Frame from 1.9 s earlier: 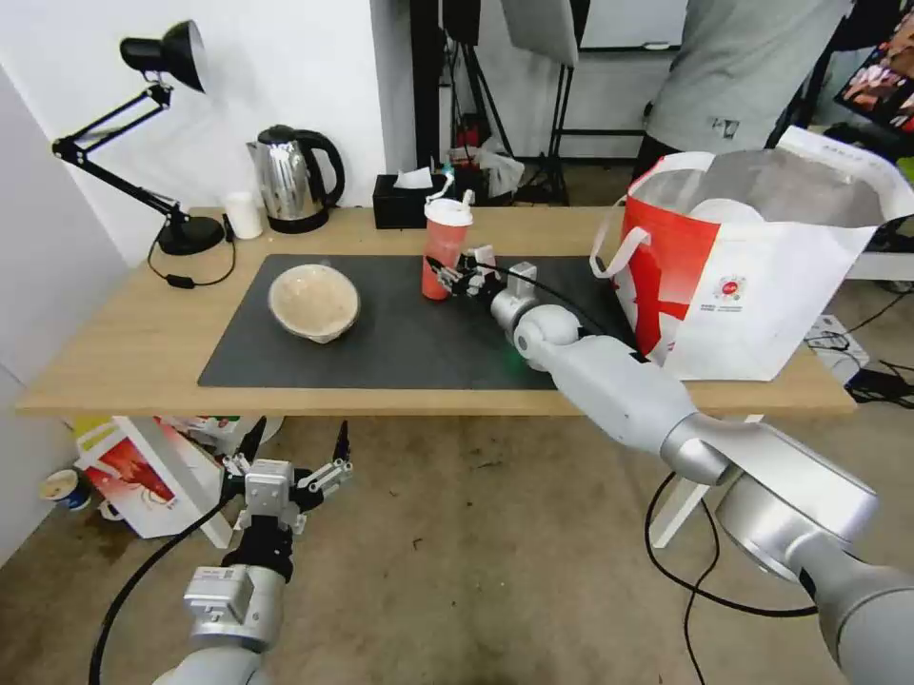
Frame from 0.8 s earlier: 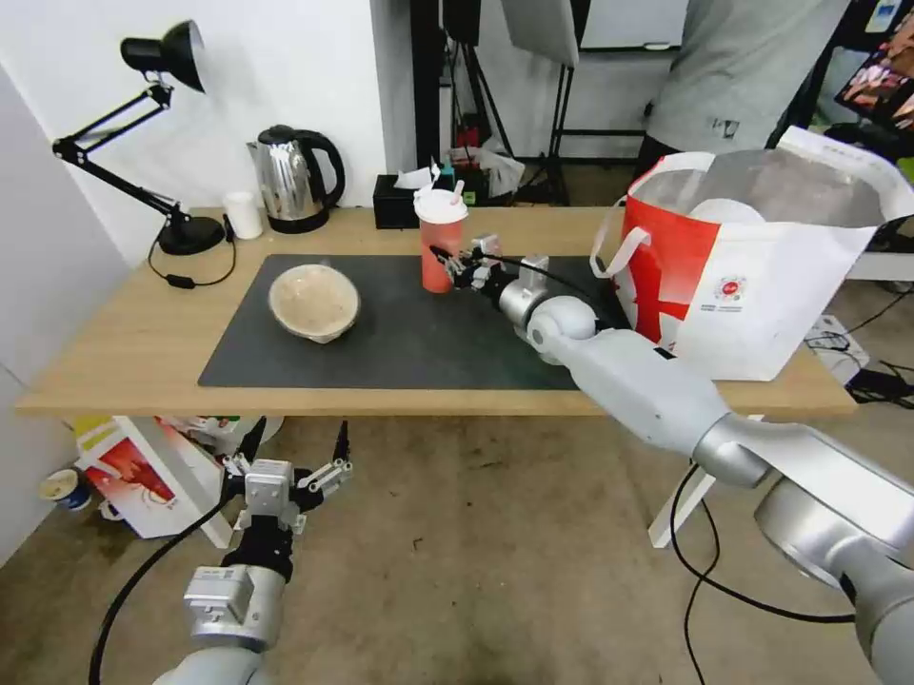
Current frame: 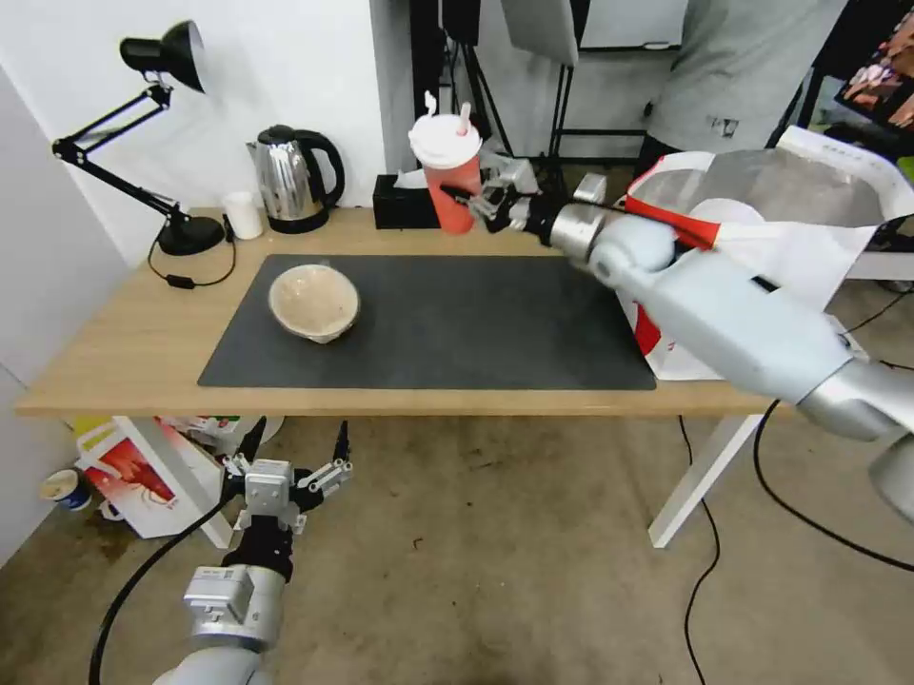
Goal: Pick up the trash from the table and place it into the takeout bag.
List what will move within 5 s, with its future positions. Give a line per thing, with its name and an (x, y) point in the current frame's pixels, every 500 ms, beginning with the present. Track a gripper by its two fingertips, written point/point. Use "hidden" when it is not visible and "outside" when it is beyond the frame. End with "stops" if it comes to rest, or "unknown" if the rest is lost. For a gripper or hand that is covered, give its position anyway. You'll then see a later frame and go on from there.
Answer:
red drink cup with white lid: (450, 171) (491, 94) (578, 82) (660, 74) (725, 68) (750, 97) (758, 124) (740, 144) (721, 164) (705, 202) (689, 239)
robot's right gripper: (444, 192)/(442, 194) (486, 113)/(484, 116) (568, 81)/(566, 84) (653, 85)/(650, 88) (704, 83)/(701, 85) (737, 111)/(734, 113) (749, 135)/(745, 136) (760, 114)/(728, 131) (770, 107)/(705, 131) (801, 98)/(727, 128) (799, 94)/(722, 129)

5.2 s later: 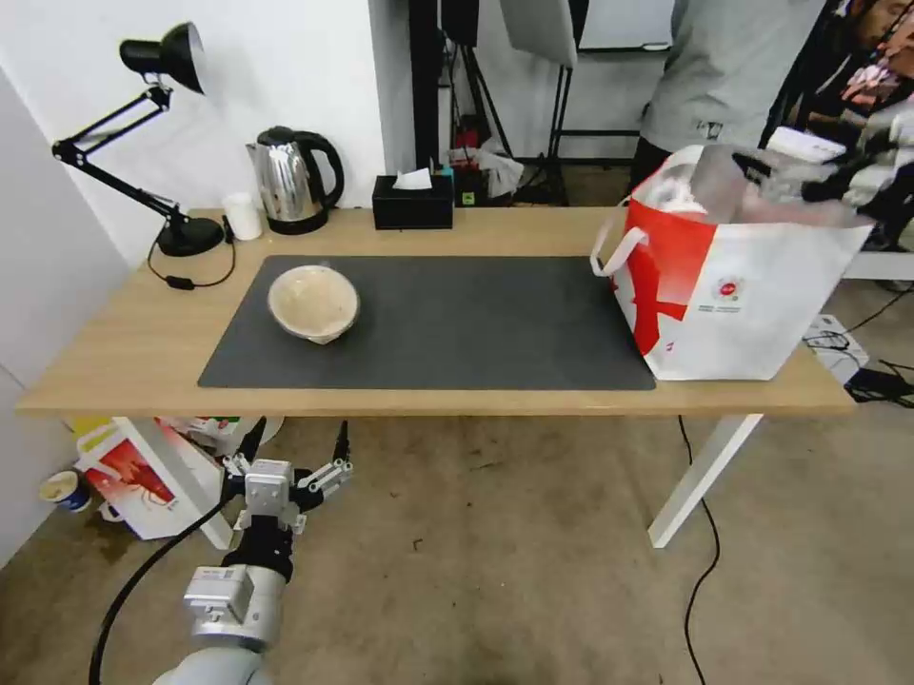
robot's right gripper: (807, 137)/(736, 165) (762, 156)/(697, 175) (795, 72)/(714, 90) (867, 74)/(762, 71) (886, 203)/(777, 195) (839, 277)/(730, 274) (767, 332)/(669, 331) (728, 365)/(634, 367) (698, 404)/(607, 405) (692, 419)/(601, 419) (693, 418)/(602, 416)

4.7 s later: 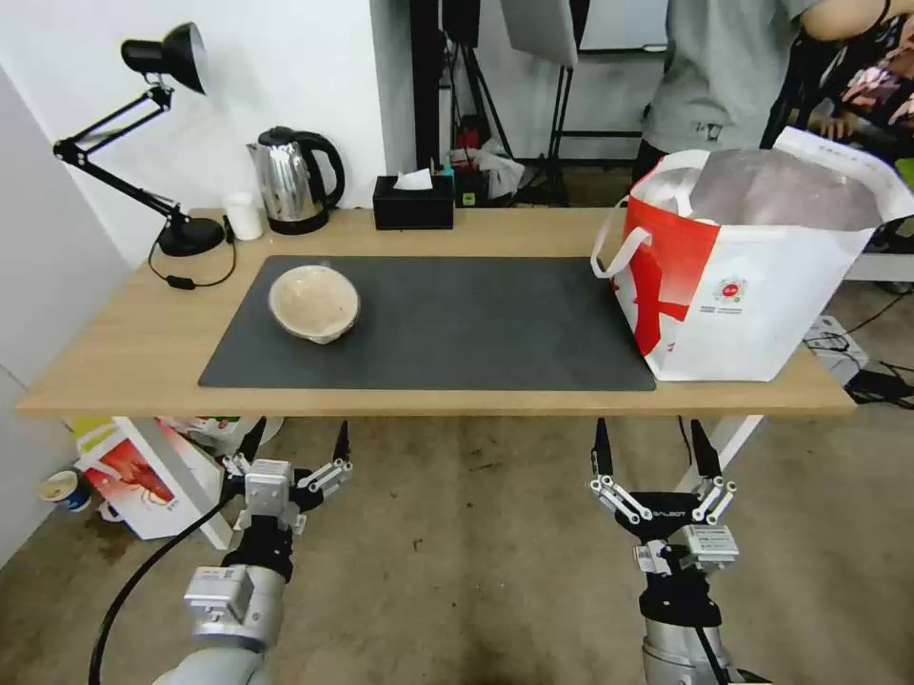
robot's left gripper: (267, 421)/(344, 425) (267, 421)/(344, 425) (267, 421)/(344, 425) (267, 421)/(344, 425) (267, 418)/(343, 423) (254, 411)/(328, 418) (162, 391)/(245, 412) (24, 401)/(137, 432) (4, 265)/(127, 332) (71, 260)/(176, 324) (87, 249)/(177, 320)

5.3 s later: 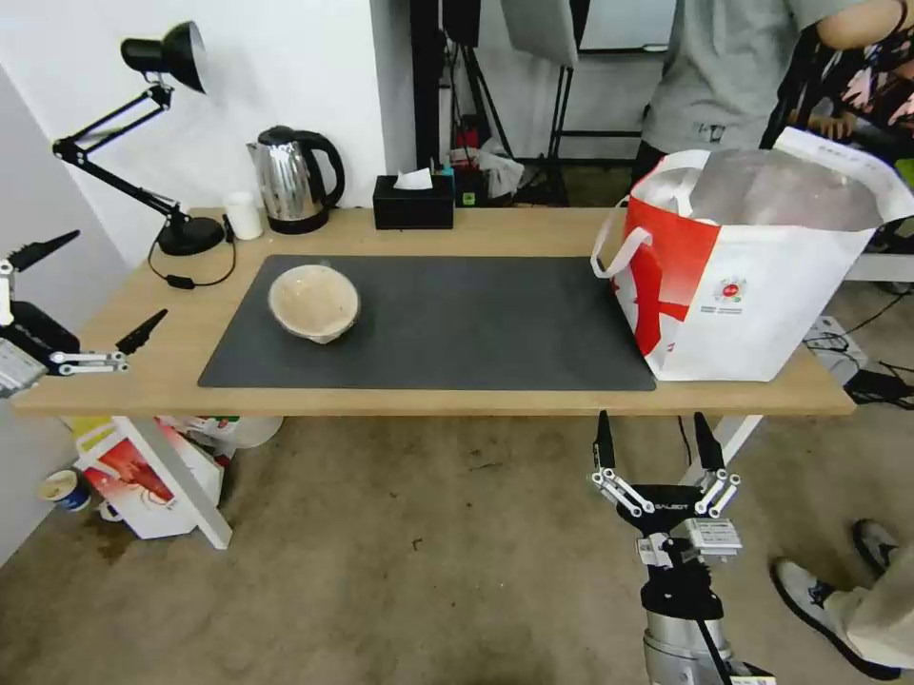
robot's left gripper: (77, 235)/(162, 311) (98, 229)/(168, 308) (145, 257)/(196, 329) (165, 259)/(207, 329) (199, 260)/(231, 327) (242, 273)/(265, 336) (256, 276)/(275, 338) (269, 275)/(283, 335) (271, 258)/(283, 317) (283, 259)/(295, 317) (287, 264)/(295, 322)

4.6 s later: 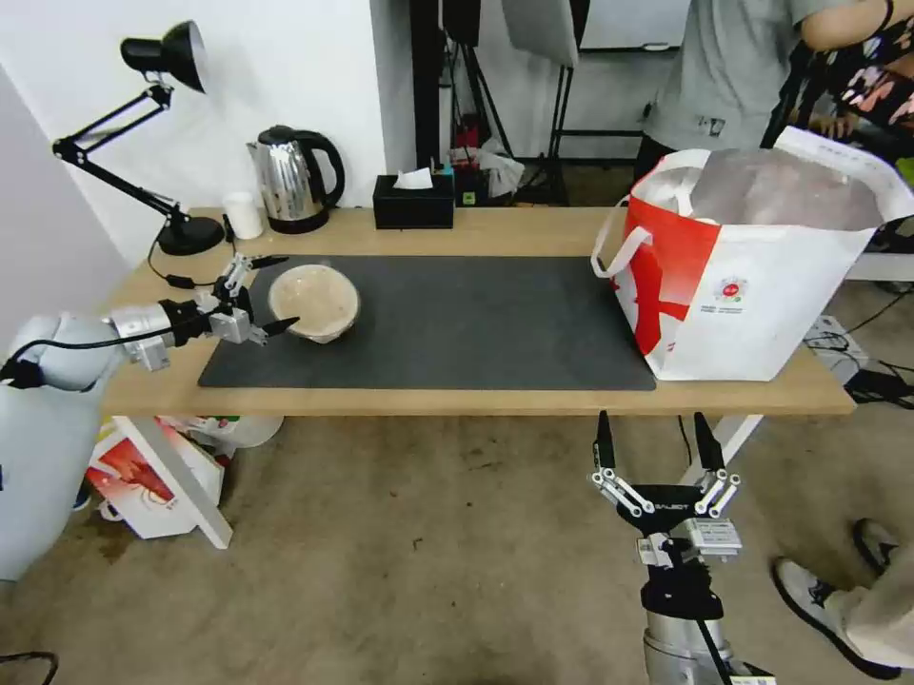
beige disposable bowl: (314, 303) (314, 303) (314, 303) (314, 303) (314, 303) (313, 302) (311, 301) (310, 300) (329, 279) (355, 254) (407, 211)
robot's left gripper: (285, 259)/(296, 317) (279, 260)/(288, 319) (254, 255)/(265, 317) (271, 272)/(278, 331) (287, 281)/(292, 338) (297, 291)/(299, 346) (310, 303)/(310, 338) (313, 324)/(313, 330) (315, 323)/(315, 323) (359, 288)/(359, 288) (400, 245)/(400, 245)

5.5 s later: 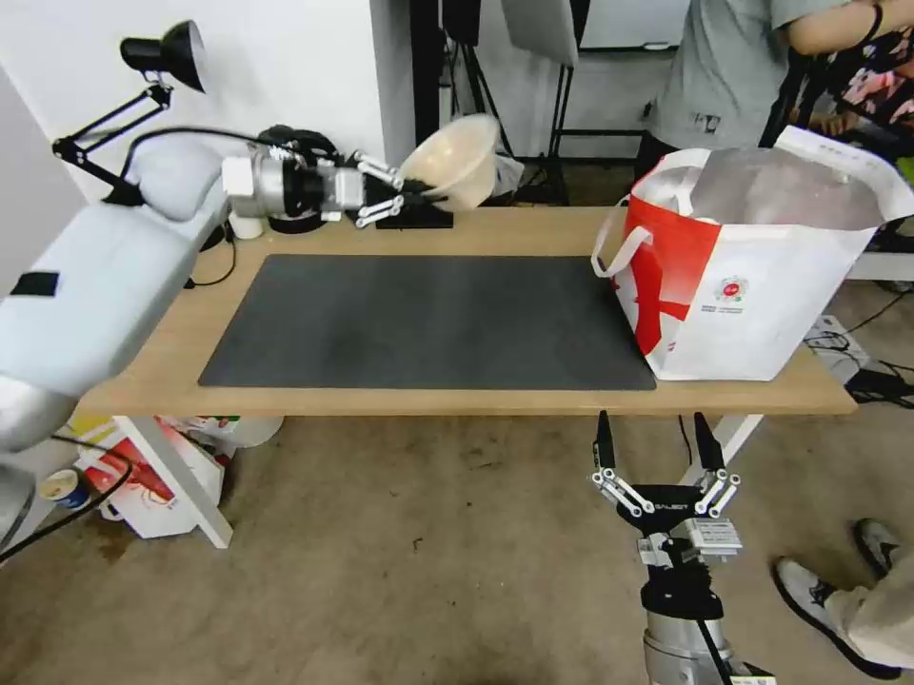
beige disposable bowl: (451, 163) (533, 150) (608, 138) (669, 119) (718, 119) (744, 145) (745, 179) hidden hidden hidden hidden
robot's left gripper: (450, 190)/(450, 190) (503, 179)/(503, 179) (586, 167)/(586, 168) (650, 139)/(649, 139) (690, 149)/(690, 150) (744, 170)/(744, 171) (738, 184)/(736, 189) (737, 159)/(717, 210) (727, 81)/(699, 178) outside/(626, 84) outside/(528, 72)

